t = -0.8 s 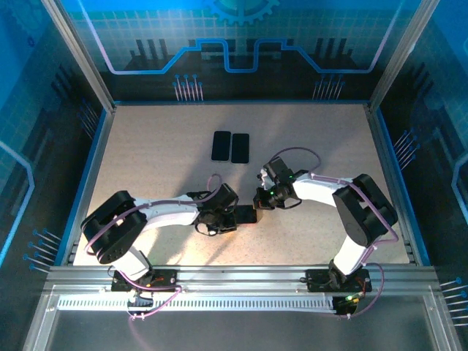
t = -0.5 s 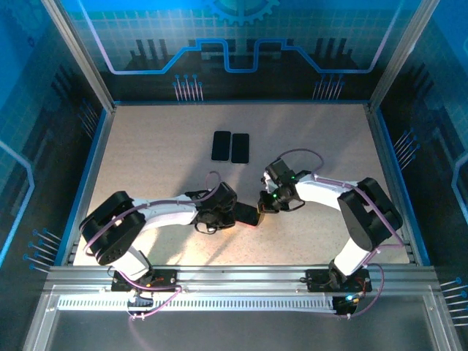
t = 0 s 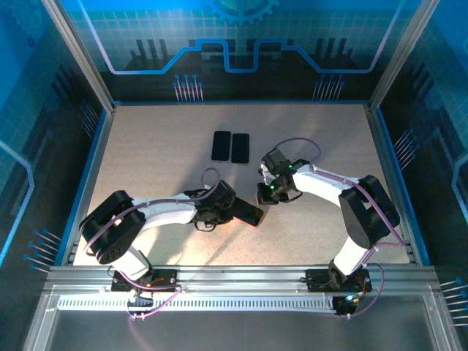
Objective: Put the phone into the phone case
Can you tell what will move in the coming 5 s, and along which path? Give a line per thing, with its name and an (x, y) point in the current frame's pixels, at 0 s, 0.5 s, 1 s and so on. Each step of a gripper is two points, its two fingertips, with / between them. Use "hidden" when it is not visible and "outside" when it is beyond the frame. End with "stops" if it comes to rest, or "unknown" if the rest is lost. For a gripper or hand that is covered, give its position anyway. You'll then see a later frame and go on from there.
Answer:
black phone: (245, 211) (255, 205) (257, 203) (259, 201) (261, 185) (263, 160) (260, 150) stops
red phone case: (245, 211) (255, 205) (257, 204) (259, 202) (261, 186) (263, 161) (260, 151) stops
robot's left gripper: (226, 217)/(226, 217) (238, 203)/(238, 203) (246, 189)/(246, 189) (236, 187)/(236, 187) (230, 193)/(230, 193) (226, 194)/(226, 194) (223, 196)/(223, 196) (200, 189)/(223, 181) (161, 168)/(187, 162) (142, 165)/(167, 160) (152, 163)/(176, 162)
robot's right gripper: (261, 203)/(261, 203) (267, 213)/(267, 213) (267, 215)/(267, 215) (261, 209)/(262, 209) (263, 192)/(264, 192) (262, 167)/(263, 167) (259, 155)/(259, 155) (256, 142)/(273, 145) (293, 160)/(316, 162) (305, 165)/(329, 165) (302, 166)/(326, 164)

